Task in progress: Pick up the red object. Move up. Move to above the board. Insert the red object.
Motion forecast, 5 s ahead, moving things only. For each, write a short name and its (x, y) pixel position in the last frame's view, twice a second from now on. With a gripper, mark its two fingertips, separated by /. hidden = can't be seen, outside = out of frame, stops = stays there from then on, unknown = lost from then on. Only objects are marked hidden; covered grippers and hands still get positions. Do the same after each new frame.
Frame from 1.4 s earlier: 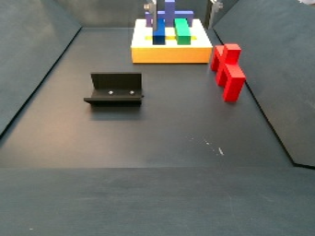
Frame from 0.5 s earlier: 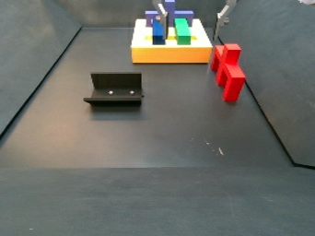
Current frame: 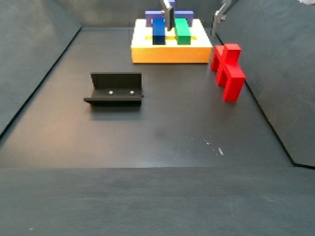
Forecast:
gripper: (170, 28)/(210, 33) (179, 30)/(213, 38) (192, 41)/(220, 53) (201, 43)/(221, 57) (210, 45)/(225, 61) (224, 45)/(236, 61) (223, 46)/(234, 62) (223, 46)/(234, 62) (224, 46)/(233, 63) (226, 50)/(230, 57) (225, 48)/(230, 55)

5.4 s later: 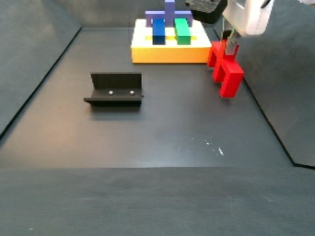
red three-legged block: (226, 66) (224, 65) (237, 27) (244, 6) hidden hidden hidden hidden hidden hidden hidden
gripper: (223, 46)/(228, 53) (222, 45)/(226, 52) (228, 15)/(234, 21) outside outside outside outside outside outside outside outside

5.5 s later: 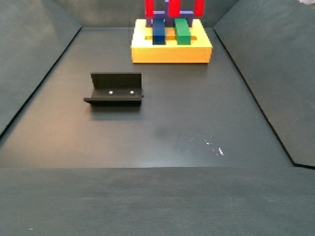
red three-legged block: (174, 2) (176, 3) (173, 5) (169, 7) (169, 8) (170, 8) (172, 10) (173, 15) (173, 19) stops
gripper: outside outside outside outside outside outside outside (165, 1)/(179, 1) (166, 5)/(179, 5) (164, 8)/(177, 8) (164, 9)/(177, 9)

